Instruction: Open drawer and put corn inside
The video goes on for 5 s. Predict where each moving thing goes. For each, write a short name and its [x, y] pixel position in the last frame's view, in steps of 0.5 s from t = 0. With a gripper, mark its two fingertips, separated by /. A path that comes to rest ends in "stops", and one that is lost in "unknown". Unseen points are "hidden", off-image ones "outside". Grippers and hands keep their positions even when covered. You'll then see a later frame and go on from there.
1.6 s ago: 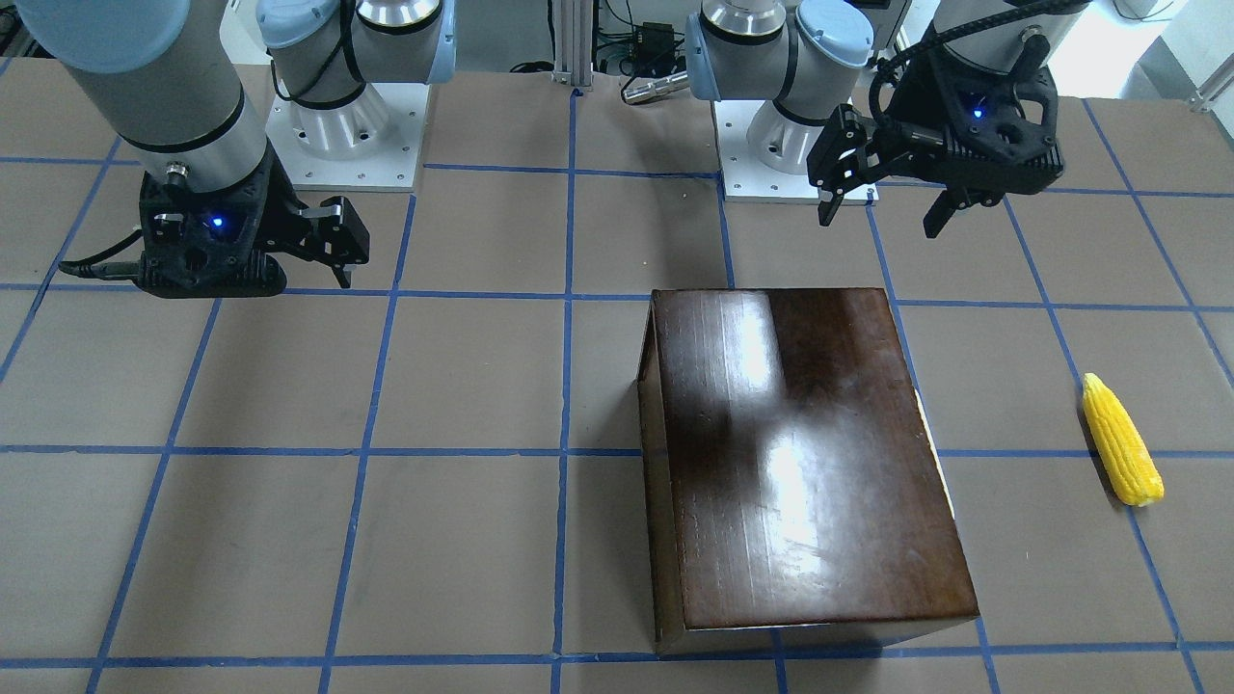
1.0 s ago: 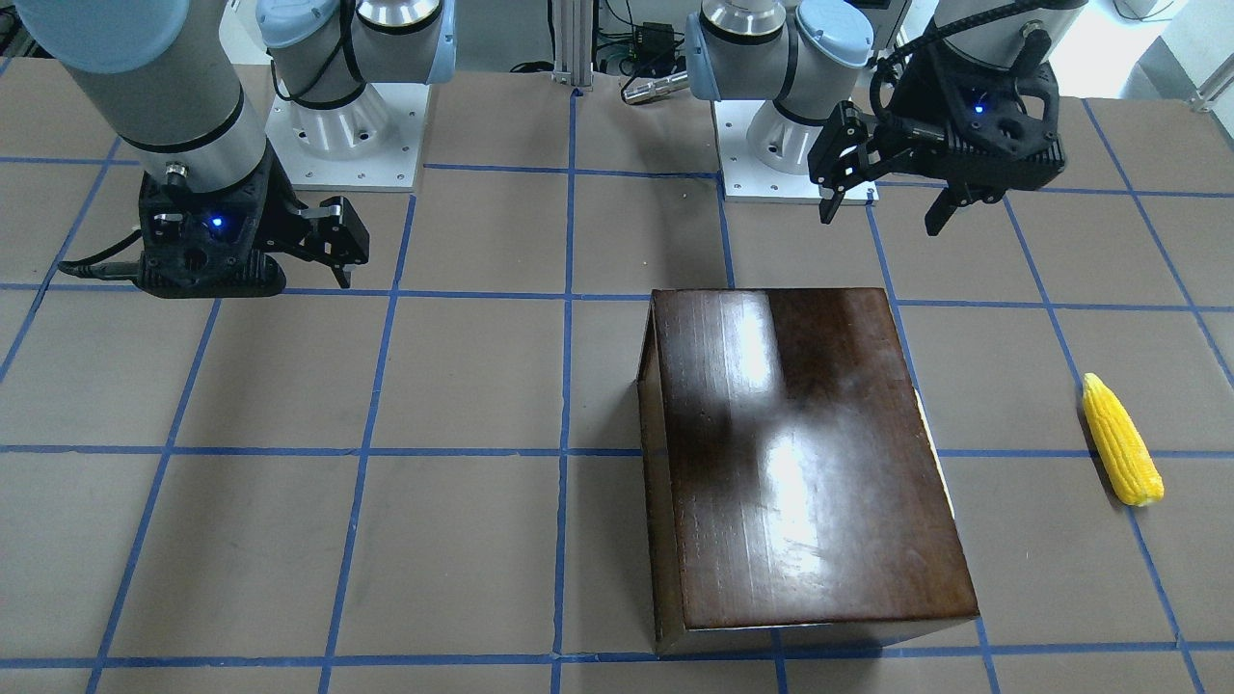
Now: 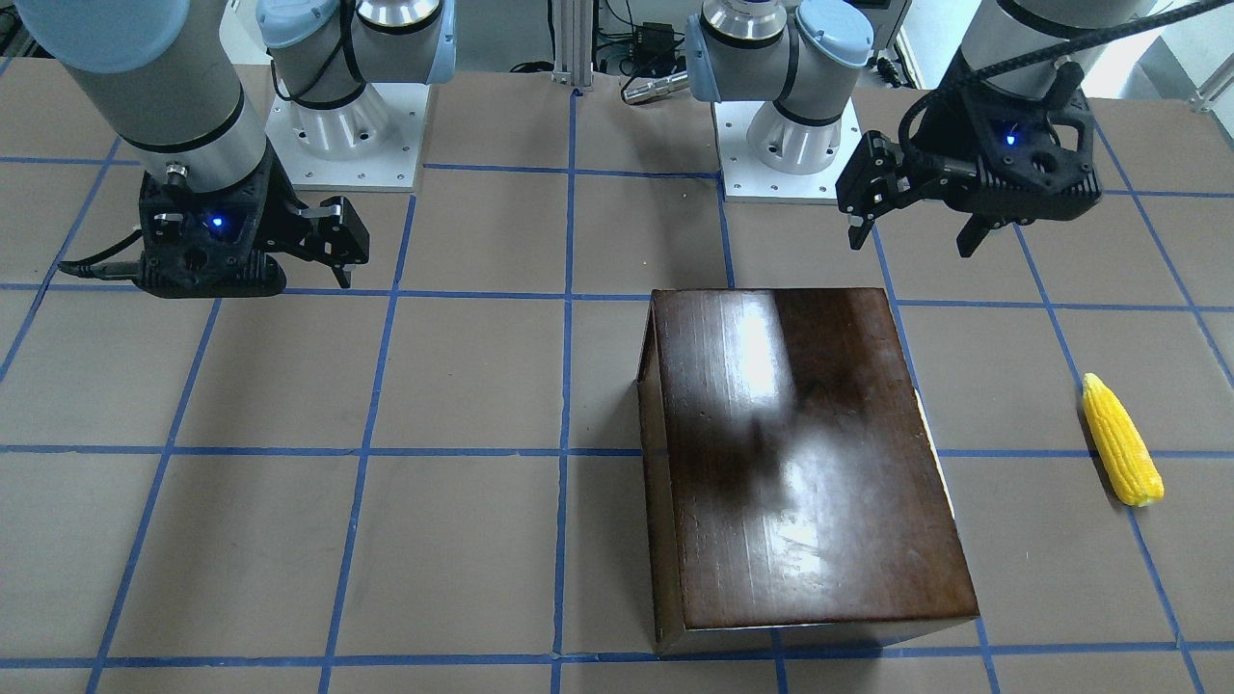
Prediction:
robot's left gripper: [955, 252]/[856, 245] [998, 321]/[908, 318] [1027, 393]/[952, 391] [1017, 441]/[948, 438] [996, 455]/[931, 448] [988, 458]/[924, 449] [983, 461]/[920, 452] [977, 464]/[915, 456] [976, 467]/[914, 458] [1001, 464]/[942, 459] [1019, 461]/[962, 458]

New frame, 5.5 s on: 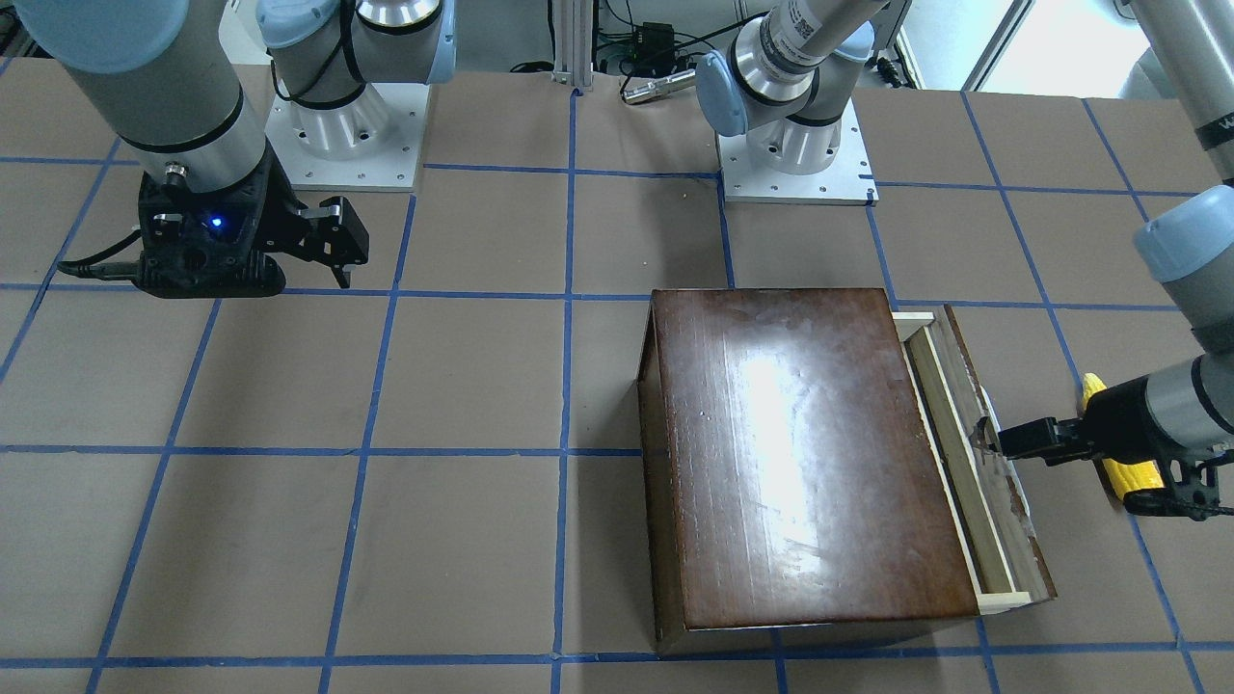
yellow corn cob: [1122, 441] [1122, 441] [1122, 441] [1122, 441] [1122, 441] [1122, 441] [1122, 441] [1127, 439] [1134, 435] [1112, 423] [1081, 410]
robot's left gripper: [1039, 457]/[983, 456] [1056, 453]/[1002, 454] [1075, 446]/[1019, 447] [1144, 422]/[1083, 427] [1179, 443]/[1117, 448] [1173, 455]/[1114, 457] [1149, 458]/[1094, 459] [1134, 460]/[1096, 460] [1140, 456]/[1114, 456] [1179, 438]/[1150, 436] [1151, 418]/[1127, 415]

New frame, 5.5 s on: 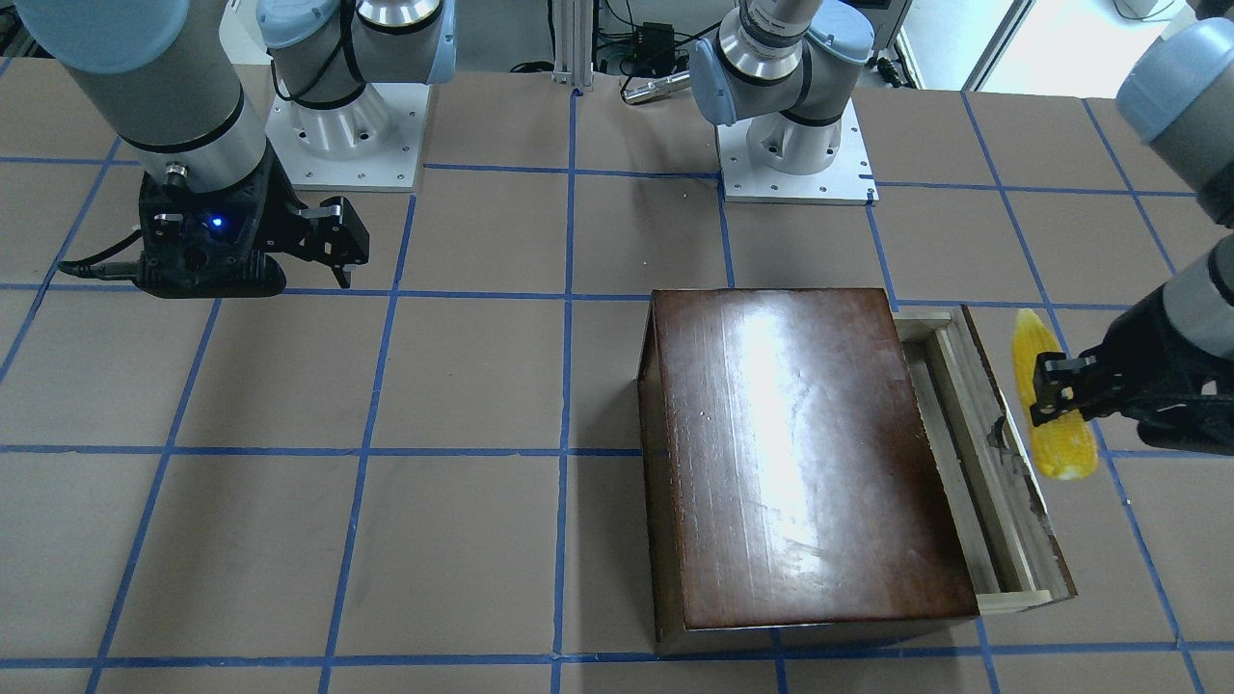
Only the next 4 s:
yellow corn cob: [1053, 397] [1020, 408] [989, 418] hidden hidden hidden hidden hidden hidden
robot's left gripper: [1061, 421]/[1035, 418] [1000, 438]/[975, 435] [992, 443]/[970, 443] [1023, 435]/[956, 434] [1043, 391]/[954, 388] [992, 308]/[896, 306] [930, 237]/[833, 231] [918, 218]/[822, 211] [916, 224]/[820, 217]

